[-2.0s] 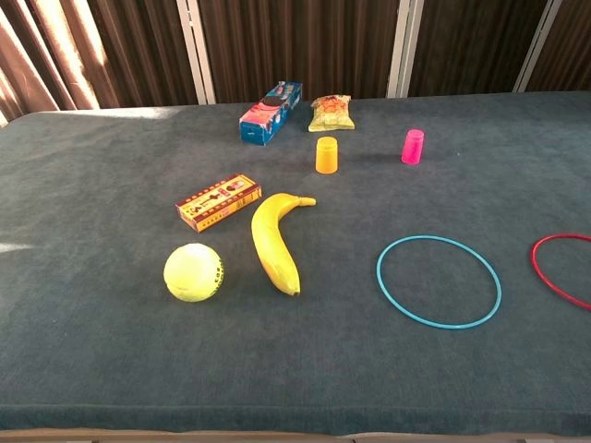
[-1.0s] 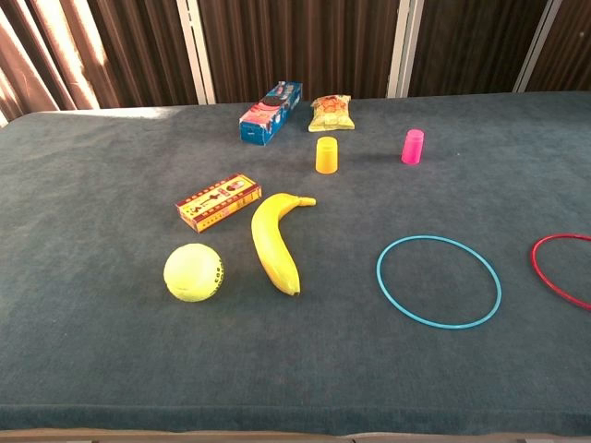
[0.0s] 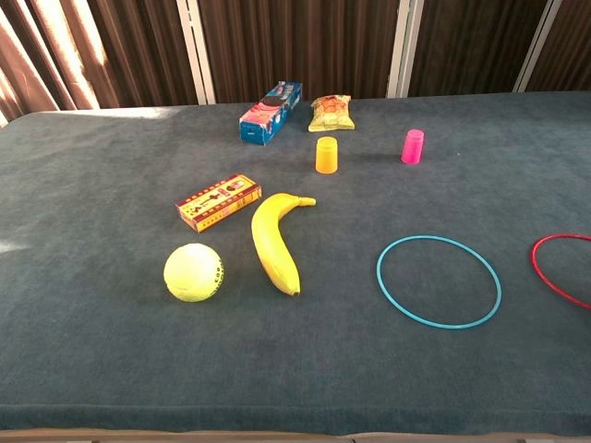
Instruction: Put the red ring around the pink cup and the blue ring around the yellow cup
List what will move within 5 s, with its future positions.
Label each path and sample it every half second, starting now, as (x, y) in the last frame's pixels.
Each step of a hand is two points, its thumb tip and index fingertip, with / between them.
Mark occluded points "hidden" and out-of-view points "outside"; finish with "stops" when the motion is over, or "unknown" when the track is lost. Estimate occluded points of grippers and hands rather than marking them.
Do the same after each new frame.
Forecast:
red ring: (589, 274) (589, 274) (589, 275) (589, 275) (589, 199) (486, 129) (432, 134) (415, 146) (406, 153) (399, 160) (399, 162)
five-fingered robot hand: outside outside outside outside outside (501, 159)/(499, 152) (443, 159)/(442, 153) (422, 169)/(422, 163) (415, 174)/(415, 170) (423, 186)/(412, 170) (452, 230)/(438, 211)

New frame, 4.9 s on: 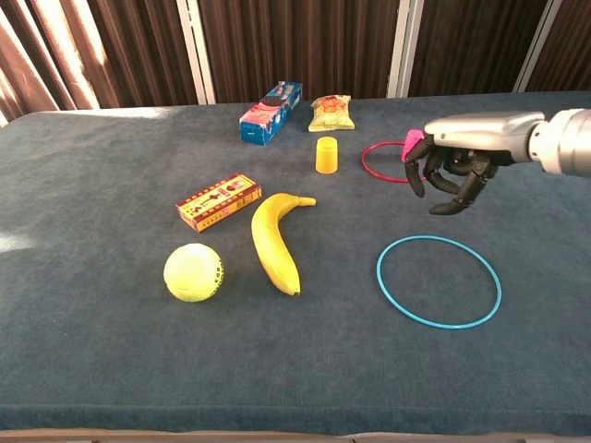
blue ring: (439, 281) (439, 281) (439, 281) (439, 281) (440, 280) (432, 261) (391, 182) (337, 155) (314, 142) (311, 163) (309, 172)
five-fingered robot hand: (432, 211)/(420, 194) (532, 303)/(507, 281) (498, 325)/(483, 307) (480, 331)/(473, 317) (477, 330)/(474, 318) (467, 305)/(464, 294) (415, 222)/(413, 213) (354, 189)/(354, 181) (325, 171)/(327, 165) (322, 189)/(325, 180) (322, 187)/(323, 175)

